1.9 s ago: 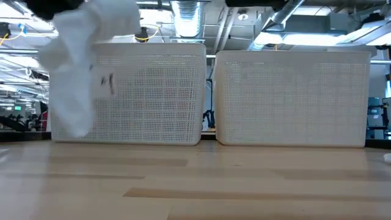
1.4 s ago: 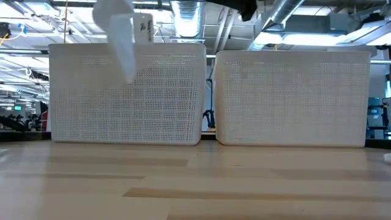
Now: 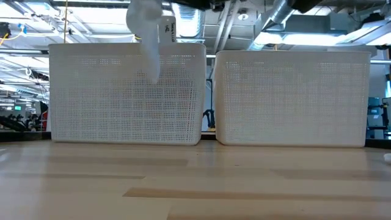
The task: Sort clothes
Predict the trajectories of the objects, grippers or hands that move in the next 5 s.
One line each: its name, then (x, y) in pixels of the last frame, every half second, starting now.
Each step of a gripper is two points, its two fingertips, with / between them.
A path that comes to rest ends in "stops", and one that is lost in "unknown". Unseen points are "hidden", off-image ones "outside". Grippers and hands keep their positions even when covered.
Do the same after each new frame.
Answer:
white sock with name tag: (150, 28) (145, 29) (143, 30) (142, 31) (146, 29) (173, 22) (223, 12) hidden hidden hidden hidden
robot's right gripper: outside outside outside outside outside outside outside outside (264, 50)/(265, 50) (269, 59)/(274, 60) (274, 10)/(278, 20)

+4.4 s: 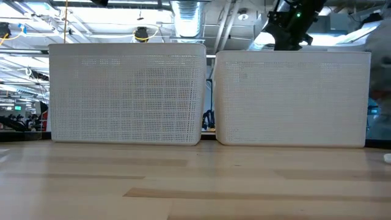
long white sock with tag: (389, 158) (389, 158) (389, 158) (389, 158) (389, 158) (388, 158) (386, 157) (360, 136) (272, 109) (200, 66) (186, 38)
striped sock with black toe: hidden hidden hidden hidden hidden hidden hidden hidden (357, 156) (325, 152) (325, 152)
robot's left gripper: outside outside outside outside outside (119, 4)/outside (119, 4)/outside outside outside outside (192, 6)/outside
robot's right gripper: (270, 62)/(274, 62) (270, 24)/(276, 31) outside/(320, 9) outside outside outside outside (385, 157)/(385, 157) (247, 47)/(247, 47) outside outside

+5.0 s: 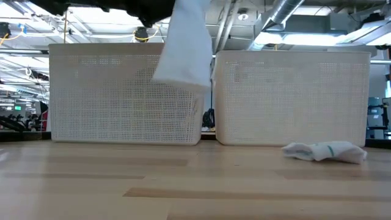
long white sock with tag: (186, 38) (193, 49) (202, 29) (209, 18) (224, 15) (244, 32) (243, 58) hidden hidden hidden hidden
striped sock with black toe: (325, 152) (325, 152) (325, 152) (325, 152) (325, 152) (325, 152) (325, 152) (325, 152) (325, 152) (325, 152) (313, 151)
robot's left gripper: (192, 6)/outside (205, 5)/(205, 4) outside outside outside (247, 11)/(247, 11) (244, 50)/(245, 51) (239, 54)/(239, 51) (235, 36)/(234, 31) (216, 2)/outside outside
robot's right gripper: outside outside outside outside outside (306, 14)/(297, 18) (350, 38)/(340, 41) (371, 78)/(365, 76) (356, 86)/(354, 82) (347, 142)/(347, 133) (332, 161)/(334, 154)

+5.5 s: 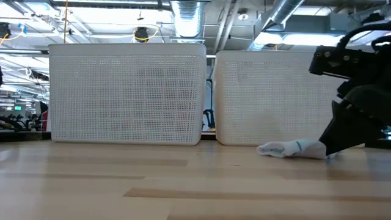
striped sock with black toe: (297, 149) (271, 127) (244, 105) (217, 60) (195, 24) (194, 22) (196, 18) (208, 8) (219, 6) (239, 20) (252, 46)
robot's left gripper: outside outside outside outside outside outside outside outside outside (233, 6)/(233, 6) (248, 35)/(248, 35)
robot's right gripper: (318, 158)/(318, 158) (288, 127)/(288, 127) (258, 75)/(258, 75) (234, 16)/(234, 16) outside outside outside outside (260, 11)/(260, 16) (278, 29)/(276, 35) (287, 29)/(284, 37)

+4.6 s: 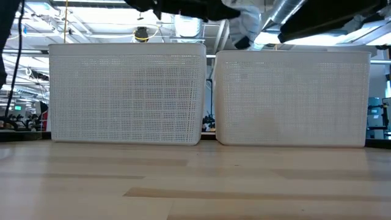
striped sock with black toe: (244, 25) (254, 51) hidden hidden hidden hidden hidden hidden hidden hidden hidden
robot's left gripper: (237, 12)/(238, 12) (247, 39)/(248, 38) (246, 37)/(248, 34) (240, 19)/(239, 15) outside outside outside outside outside outside outside
robot's right gripper: (281, 31)/(279, 37) (287, 30)/(284, 37) (287, 28)/(284, 36) (289, 25)/(285, 32) outside outside outside outside outside outside outside

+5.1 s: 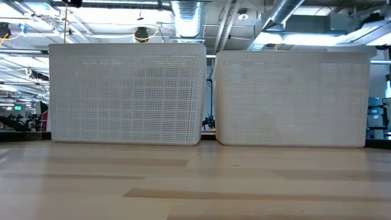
robot's left gripper: outside outside (77, 20)/(56, 10) (76, 38)/(58, 29) (71, 45)/(51, 36) (63, 45)/(39, 38) stops
robot's right gripper: outside outside (322, 2)/(310, 8) (326, 33)/(317, 37) (331, 39)/(322, 44) stops

